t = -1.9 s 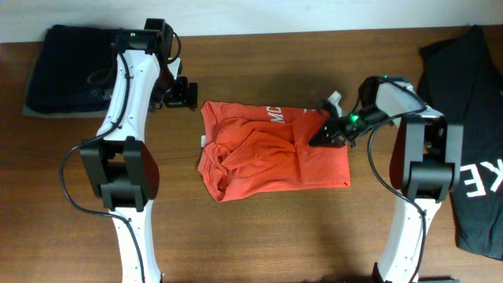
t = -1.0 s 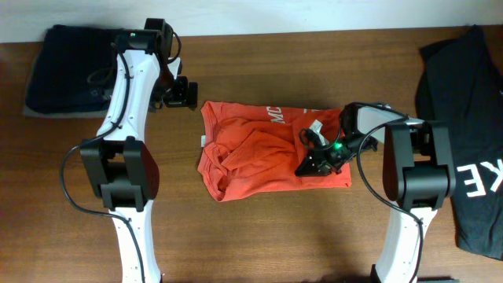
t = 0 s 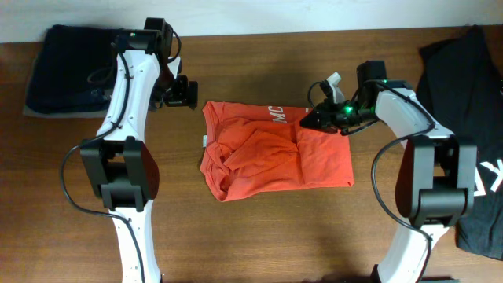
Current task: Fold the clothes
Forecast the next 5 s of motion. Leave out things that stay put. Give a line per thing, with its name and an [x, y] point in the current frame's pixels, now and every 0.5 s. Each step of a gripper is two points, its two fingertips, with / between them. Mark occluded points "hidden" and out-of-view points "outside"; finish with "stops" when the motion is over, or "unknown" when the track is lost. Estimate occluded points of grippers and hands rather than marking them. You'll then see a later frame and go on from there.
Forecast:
robot's left gripper: [157, 109]/[193, 107] [157, 109]/[193, 107] [157, 109]/[193, 107] [157, 109]/[193, 107] [157, 110]/[193, 108] [157, 110]/[193, 108] [157, 110]/[193, 108] [157, 110]/[193, 108] [158, 114]/[194, 111] [187, 134]/[217, 128] [203, 148]/[228, 141]
robot's right gripper: [301, 123]/[303, 124] [295, 124]/[297, 125] [309, 98]/[310, 99] [319, 121]/[319, 121] [315, 167]/[315, 167] [320, 157]/[320, 157] [312, 152]/[313, 152] [308, 162]/[309, 162] [311, 116]/[320, 119] [310, 116]/[328, 120] [311, 117]/[330, 120]

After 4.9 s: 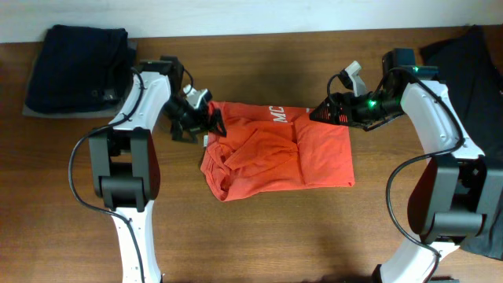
orange-red T-shirt: [275, 149] [275, 149] [277, 149] [280, 149] [270, 152] [236, 146] [224, 144] [232, 144] [241, 145] [249, 145] [257, 146]
robot's left gripper: [200, 144]/[227, 137] [206, 149]/[229, 142] [216, 145]/[237, 137] [231, 146]/[237, 143] [221, 149]/[221, 149] [173, 144]/[174, 143] [186, 125]/[187, 125] [218, 129]/[218, 129] [235, 119]/[235, 119] [259, 124]/[260, 124] [275, 123]/[282, 124]
robot's right gripper: [311, 117]/[330, 120] [311, 117]/[331, 120] [311, 117]/[331, 120] [311, 118]/[331, 121] [313, 120]/[333, 124] [314, 121]/[335, 123] [322, 123]/[349, 127] [318, 131]/[345, 137] [300, 141]/[313, 143] [302, 144]/[306, 145] [296, 145]/[299, 146]

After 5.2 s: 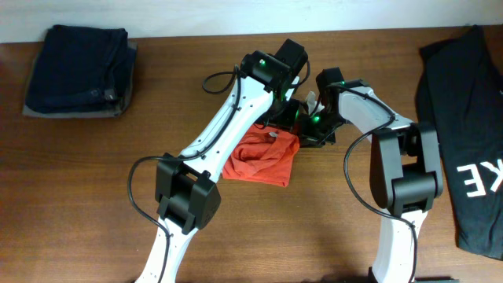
robot's left gripper: [270, 122]/[288, 126] [253, 102]/[278, 107] [175, 101]/[205, 98] [143, 106]/[178, 97] [143, 106]/[178, 97] [134, 101]/[170, 93] [123, 103]/[159, 93] stops
robot's right gripper: [295, 144]/[300, 146] [328, 138]/[337, 143] [306, 94]/[317, 95] [248, 111]/[261, 106] [239, 117]/[256, 117] [238, 119]/[253, 122] [236, 122]/[251, 125] [232, 127]/[247, 130] [235, 119]/[247, 121] [255, 112]/[256, 112] [295, 90]/[296, 90]

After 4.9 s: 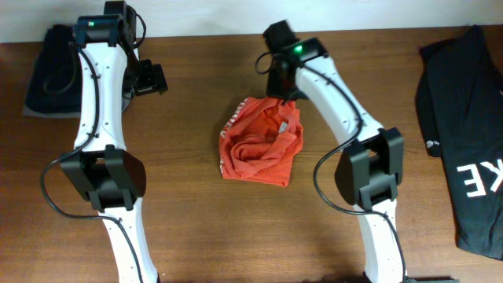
robot's right gripper: [286, 93]/[286, 93] [304, 88]/[313, 89] [280, 102]/[305, 105] [236, 135]/[258, 131] [240, 141]/[261, 140] [254, 146]/[254, 146] [263, 141]/[273, 139] [248, 140]/[265, 132] [250, 146]/[259, 141] [252, 142]/[252, 142] [264, 139]/[264, 139]

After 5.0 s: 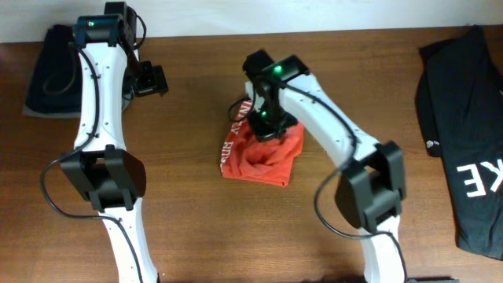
robot's left gripper: [122, 106]/[160, 95] [122, 106]/[160, 95] [122, 106]/[160, 95] [125, 106]/[163, 95] [129, 105]/[167, 95] [129, 105]/[167, 95] [130, 104]/[168, 94] [131, 104]/[169, 94] [141, 101]/[179, 92] stops
robot's right gripper: [266, 138]/[266, 138] [288, 147]/[291, 146] [282, 140]/[296, 137] [270, 110]/[271, 110] [251, 151]/[251, 151] [251, 175]/[251, 175] [256, 99]/[259, 99] [249, 112]/[251, 113] [263, 101]/[266, 102] [273, 72]/[275, 74] [222, 140]/[222, 140]

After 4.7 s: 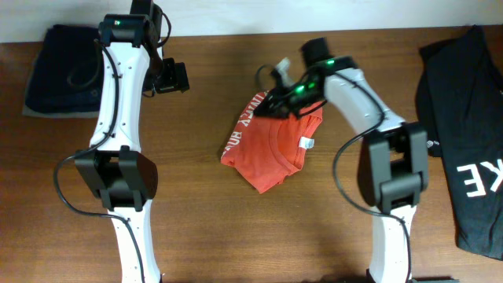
orange-red T-shirt: [272, 138] [272, 140] [274, 144] [274, 145] [274, 146] [274, 146] [274, 146] [274, 146] [274, 146] [278, 148] [285, 150]
robot's left gripper: [143, 99]/[181, 91] [143, 101]/[181, 92] [143, 100]/[181, 92] [143, 100]/[181, 92] [144, 100]/[182, 92] [149, 98]/[187, 92] [189, 94]/[221, 97] [221, 111]/[244, 111] [228, 122]/[249, 118] [250, 134]/[271, 131] [267, 141]/[277, 140]
robot's right gripper: [256, 111]/[256, 111] [229, 148]/[229, 148] [244, 167]/[245, 167] [272, 104]/[275, 105] [266, 117]/[269, 118] [277, 101]/[289, 108] [315, 104]/[345, 110] [326, 119]/[361, 122] stops

